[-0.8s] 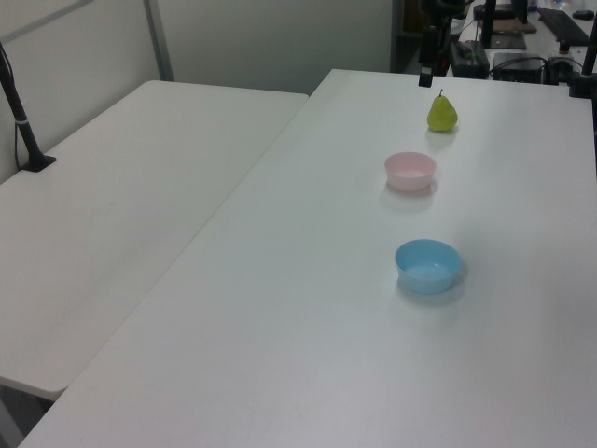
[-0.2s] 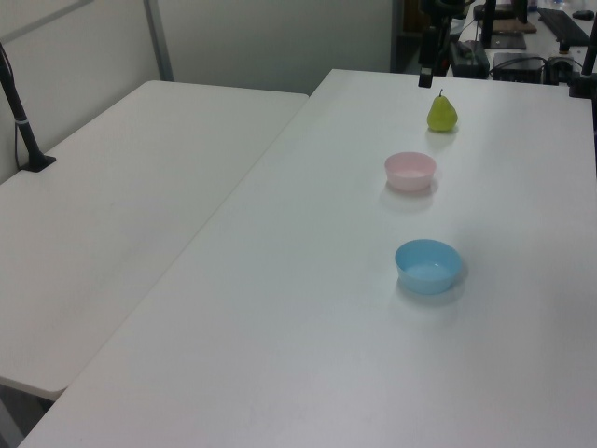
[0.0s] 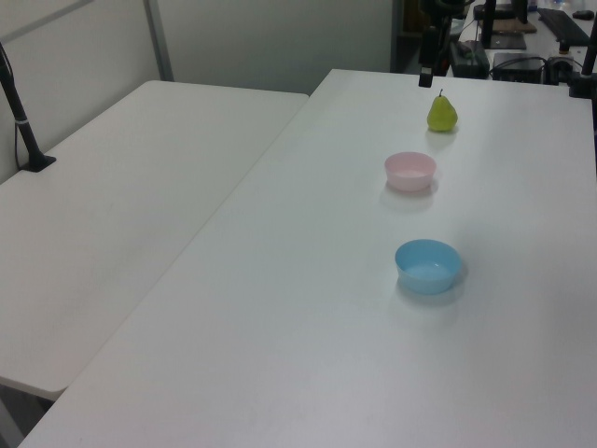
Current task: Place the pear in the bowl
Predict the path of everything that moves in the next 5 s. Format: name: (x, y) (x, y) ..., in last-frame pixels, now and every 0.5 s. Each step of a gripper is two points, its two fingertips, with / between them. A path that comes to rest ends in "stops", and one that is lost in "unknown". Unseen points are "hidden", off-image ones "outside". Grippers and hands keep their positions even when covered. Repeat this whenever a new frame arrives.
green pear: (442, 115) (442, 115) (442, 115) (442, 115) (442, 115) (442, 115) (442, 115) (446, 106) (438, 78) (427, 67) (416, 72)
gripper: (434, 71)/(425, 87) (438, 53)/(438, 70) (455, 38)/(449, 55) (453, 59)/(444, 75) (444, 89)/(435, 106) (450, 90)/(439, 108) (441, 109)/(434, 121) (446, 102)/(440, 113) (436, 71)/(430, 82) (424, 53)/(419, 64) (415, 65)/(410, 75)

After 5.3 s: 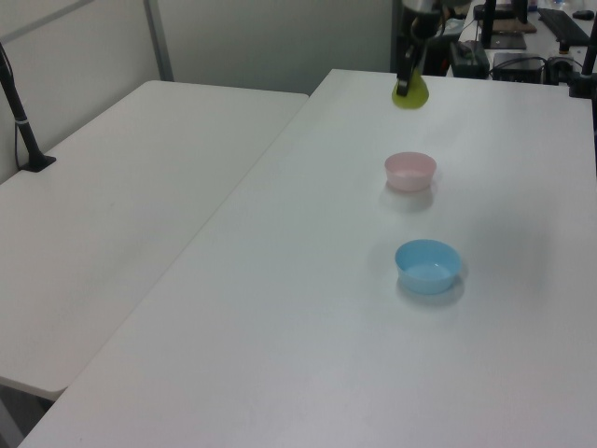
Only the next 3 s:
green pear: (410, 91) (412, 133) (409, 160) (407, 165) stops
gripper: (407, 87)/(401, 97) (410, 128)/(405, 140) (404, 151)/(400, 164) (405, 148)/(397, 169) (407, 128)/(397, 148) (429, 75)/(419, 94) (461, 37)/(451, 52)

